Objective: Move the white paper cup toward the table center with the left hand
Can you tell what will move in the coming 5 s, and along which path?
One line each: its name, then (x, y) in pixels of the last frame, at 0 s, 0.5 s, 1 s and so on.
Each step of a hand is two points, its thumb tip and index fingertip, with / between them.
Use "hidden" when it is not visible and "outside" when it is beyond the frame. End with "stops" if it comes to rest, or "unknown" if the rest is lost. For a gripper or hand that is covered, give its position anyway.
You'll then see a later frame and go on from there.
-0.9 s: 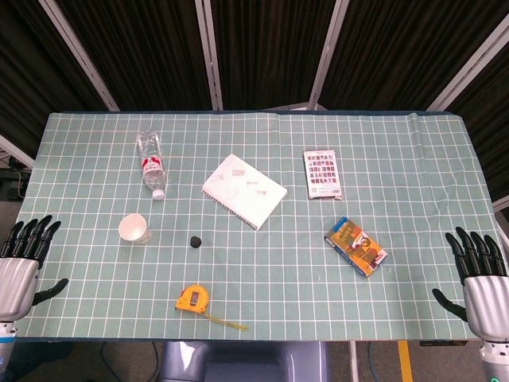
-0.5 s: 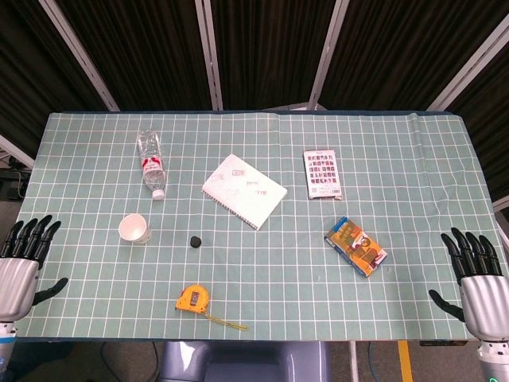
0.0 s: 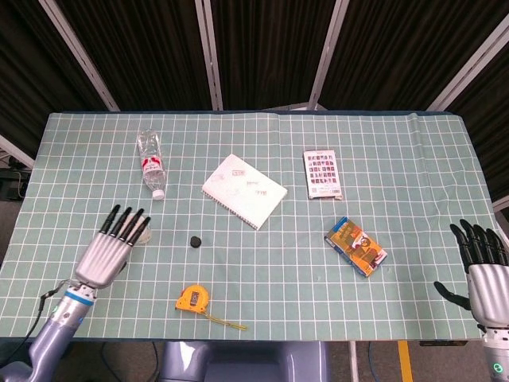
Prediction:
white paper cup: (134, 229) (134, 229) (134, 229) (140, 234) (148, 243) (150, 241) (152, 234) (153, 232) (153, 232) (147, 230) (157, 227)
left robot hand: (127, 262)/(150, 217) (144, 250)/(175, 220) (142, 246)/(162, 224) (140, 247)/(149, 226) (146, 252)/(146, 232) (148, 257)/(156, 213) (154, 255)/(172, 227) (160, 251)/(180, 230) (160, 247)/(181, 231) (157, 243)/(175, 227) (166, 239)/(166, 223)
right robot hand: (435, 283)/(452, 225) (448, 280)/(469, 222) (448, 279)/(469, 221) (445, 280)/(466, 222) stops

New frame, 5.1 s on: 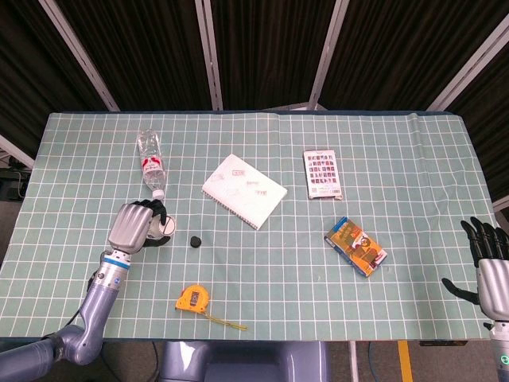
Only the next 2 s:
white paper cup: (160, 227) (181, 231) (188, 235) stops
left robot hand: (169, 238)/(164, 223) (184, 235)/(173, 221) (192, 241)/(184, 217) (186, 244)/(178, 196) (170, 240)/(156, 180)

